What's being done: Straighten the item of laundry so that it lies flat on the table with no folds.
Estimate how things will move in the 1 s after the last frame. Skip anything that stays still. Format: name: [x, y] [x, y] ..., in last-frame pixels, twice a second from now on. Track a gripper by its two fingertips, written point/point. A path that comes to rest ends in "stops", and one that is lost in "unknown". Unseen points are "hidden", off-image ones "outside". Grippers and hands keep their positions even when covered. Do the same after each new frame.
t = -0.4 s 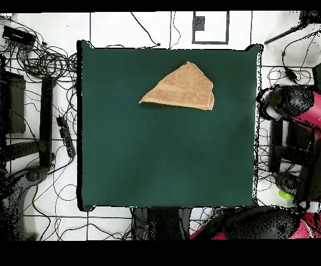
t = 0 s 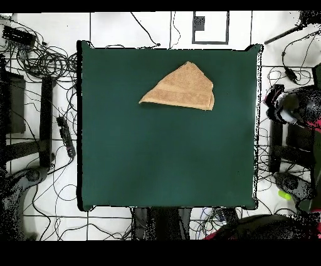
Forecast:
gripper: [276, 101]/[284, 107] [290, 104]/[299, 110] [275, 98]/[286, 102]

